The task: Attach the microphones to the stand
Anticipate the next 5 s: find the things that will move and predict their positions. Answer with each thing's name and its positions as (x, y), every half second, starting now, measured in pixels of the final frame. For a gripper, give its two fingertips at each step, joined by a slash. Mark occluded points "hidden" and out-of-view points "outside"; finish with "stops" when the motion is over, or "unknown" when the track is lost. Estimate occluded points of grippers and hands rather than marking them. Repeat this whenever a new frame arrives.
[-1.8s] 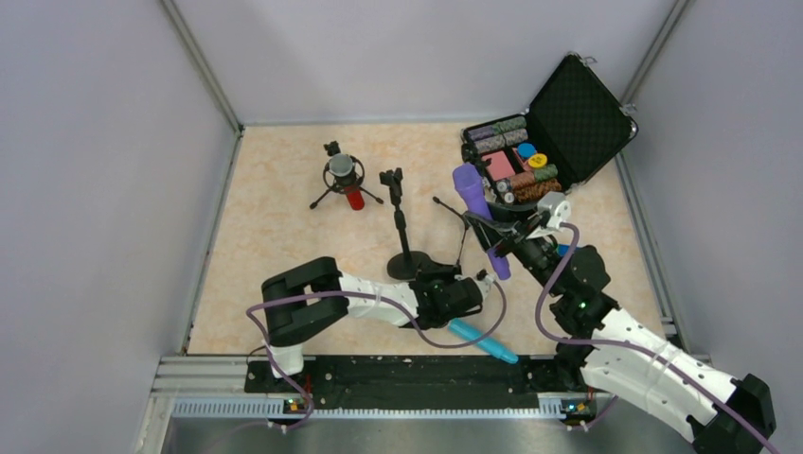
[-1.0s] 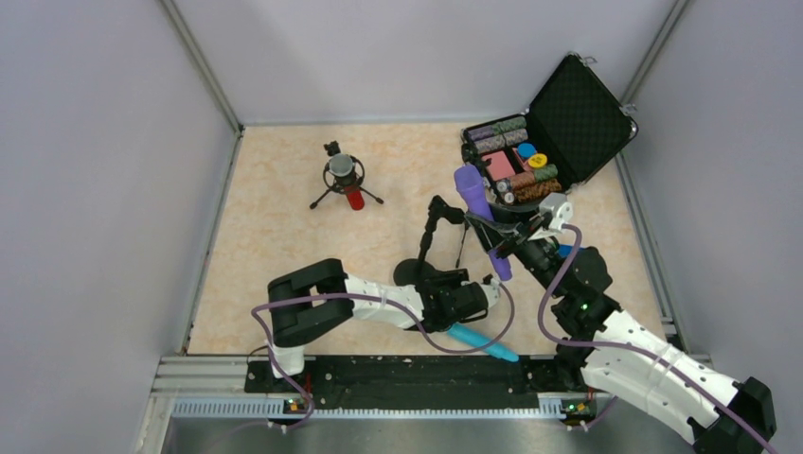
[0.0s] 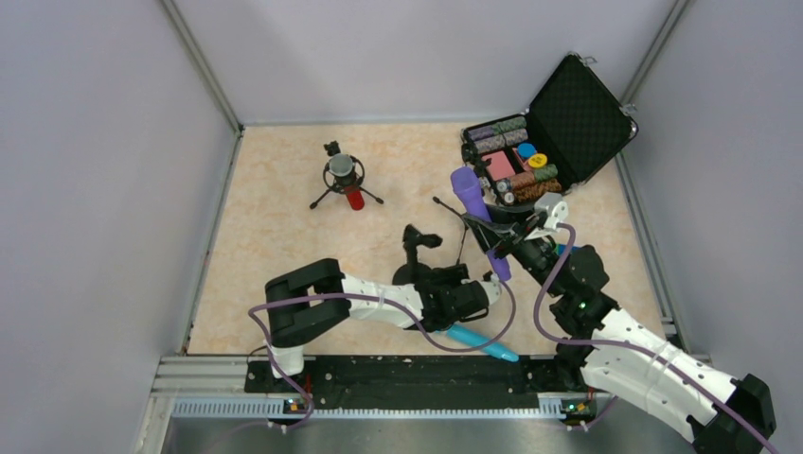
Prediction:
purple microphone: (481, 219) (488, 215) (496, 211) (494, 203) (477, 188) (475, 180) (481, 180) (476, 194) (473, 198) stops
robot's left gripper: (436, 271)/(442, 290) (464, 273)/(474, 308) (469, 219)/(479, 259) (394, 182)/(419, 215) (427, 199)/(439, 238) (488, 204)/(492, 239) (496, 223)/(496, 236) (457, 233)/(461, 247) (446, 233)/(453, 252) (416, 200)/(437, 234) (396, 224)/(418, 256)
robot's right gripper: (467, 211)/(476, 203) (478, 210)/(489, 202) (499, 198)/(511, 189) (471, 202)/(482, 194) (454, 188)/(461, 178) (462, 176)/(469, 164) (469, 178)/(476, 166) (461, 198)/(467, 188) (455, 205)/(462, 194) (458, 201)/(467, 192) (459, 198)/(468, 190)

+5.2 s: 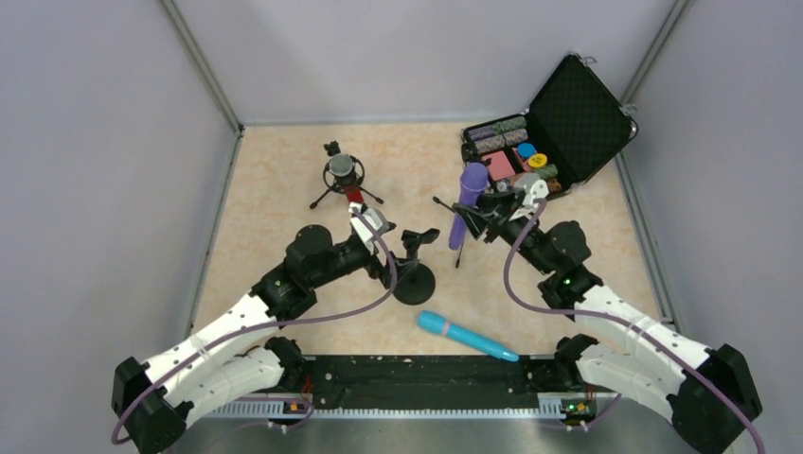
purple microphone: (468, 202) (461, 201) (454, 203) (450, 203) (448, 202) (446, 203) (443, 203) (443, 203) (444, 203) (448, 203) (452, 194)
robot's left gripper: (396, 226)/(418, 259) (404, 219)/(425, 253) (419, 232)/(422, 238) (417, 226)/(424, 238) (417, 225)/(424, 239) (410, 220)/(429, 251) (400, 229)/(421, 259) (398, 239)/(419, 268) (408, 228)/(424, 250) (416, 235)/(420, 241) (417, 225)/(422, 232)
robot's right gripper: (456, 201)/(465, 193) (447, 201)/(456, 192) (442, 204)/(450, 195) (438, 202)/(445, 193) (434, 202)/(441, 192) (432, 204)/(439, 195) (425, 214)/(442, 189) (426, 215)/(445, 187) (431, 215)/(453, 188) (435, 218)/(456, 190) (443, 239)/(465, 207)

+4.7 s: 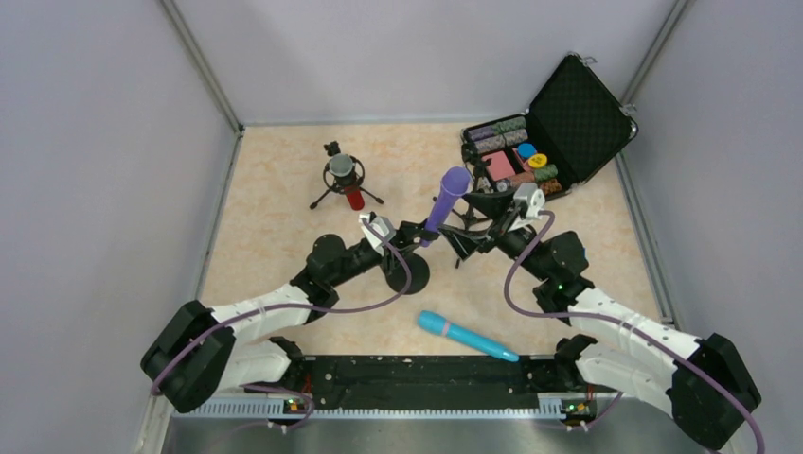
purple microphone: (447, 202) (455, 189) (464, 177) (468, 167) (465, 162) (459, 156) (453, 151) (447, 145) (422, 140) (373, 136) (338, 135)
black round-base microphone stand: (409, 260) (417, 253) (426, 247) (431, 241) (428, 237) (425, 234) (417, 230) (409, 227) (392, 224) (362, 224) (343, 224)
robot's left gripper: (415, 234)/(419, 241) (420, 216)/(425, 223) (427, 208)/(431, 216) (435, 209)/(439, 217) (431, 203)/(436, 211) (426, 199)/(431, 208) (421, 198)/(426, 207) (412, 187)/(419, 195) (397, 187)/(405, 193) (356, 185)/(364, 188) (325, 187)/(334, 188)
robot's right gripper: (438, 223)/(460, 194) (441, 243)/(461, 211) (429, 250)/(443, 220) (415, 260)/(427, 235) (413, 258)/(424, 237) (414, 255)/(426, 236) (414, 259)/(426, 238) (414, 259)/(433, 225) (421, 267)/(440, 235) stops

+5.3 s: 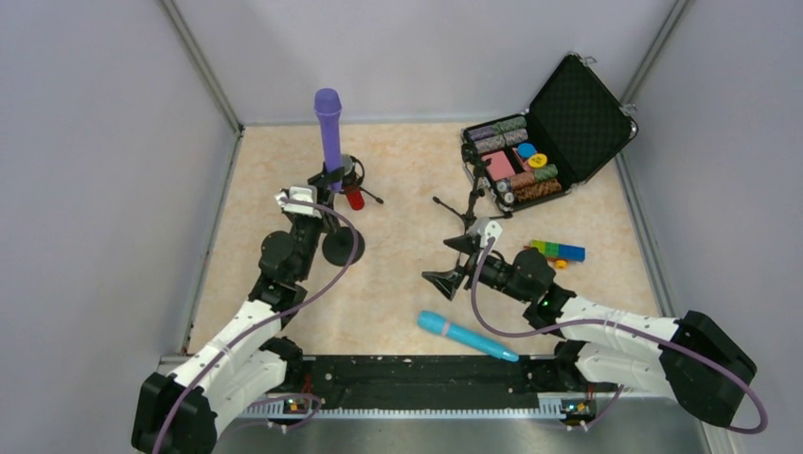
black tripod microphone stand: (470, 207) (470, 207) (470, 207) (470, 207) (470, 207) (470, 207) (470, 207) (470, 207) (470, 210) (451, 224) (433, 237)
robot's left gripper: (322, 187)/(331, 189) (303, 182)/(339, 185) (298, 182)/(339, 188) (298, 183)/(339, 199) (348, 183)/(377, 215) (423, 183)/(445, 212) (455, 173)/(485, 185) (475, 176)/(485, 180) (477, 181)/(479, 182) (462, 201)/(463, 203) (436, 217)/(437, 219)
robot's right gripper: (423, 272)/(442, 242) (424, 273)/(445, 244) (425, 272)/(446, 244) (422, 254)/(445, 227) (449, 209)/(476, 189) (477, 191)/(508, 180) (503, 192)/(534, 188) (503, 192)/(535, 188) (500, 197)/(530, 193) (497, 198)/(525, 192) (494, 199)/(521, 193)

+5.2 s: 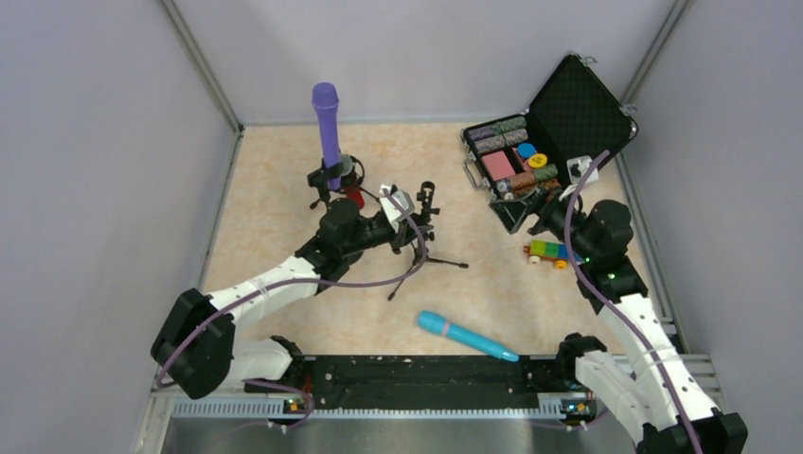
robot's left gripper: (432, 222)/(433, 224) (420, 205)/(437, 238) (414, 194)/(434, 228) (429, 190)/(445, 224) (438, 198)/(446, 236) (422, 184)/(437, 227) (387, 204)/(413, 234) (369, 228)/(398, 245) (357, 228)/(388, 240) (353, 230)/(385, 241) (350, 229)/(383, 240)
robot's right gripper: (492, 201)/(518, 194) (490, 202)/(516, 195) (489, 200)/(514, 194) (488, 201)/(513, 195) (488, 201)/(512, 195) (486, 204)/(510, 197) (474, 229)/(496, 222) (465, 270)/(487, 262) (455, 291)/(476, 275) (444, 307)/(463, 282) (436, 334)/(450, 301)

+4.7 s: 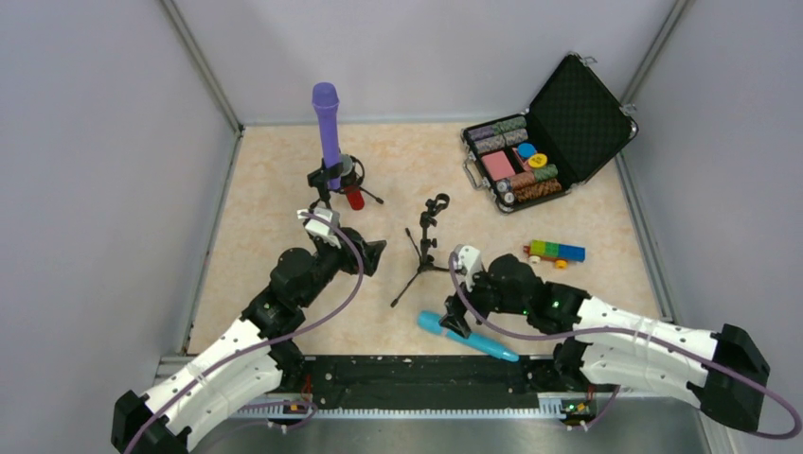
turquoise microphone: (467, 335) (467, 335) (460, 334) (453, 334) (448, 334) (448, 335) (440, 339) (417, 344) (394, 324) (395, 271) (404, 218)
robot's left gripper: (352, 229)/(384, 240) (349, 230)/(382, 241) (341, 229)/(375, 239) (333, 229)/(369, 239) stops
robot's right gripper: (440, 321)/(457, 292) (435, 338)/(447, 307) (436, 342)/(442, 322) (423, 335)/(429, 321) (415, 337)/(427, 307) (428, 340)/(435, 322) (423, 342)/(427, 330) (399, 354)/(399, 341) (383, 332)/(383, 317) (380, 278)/(385, 263) (391, 216)/(400, 202)

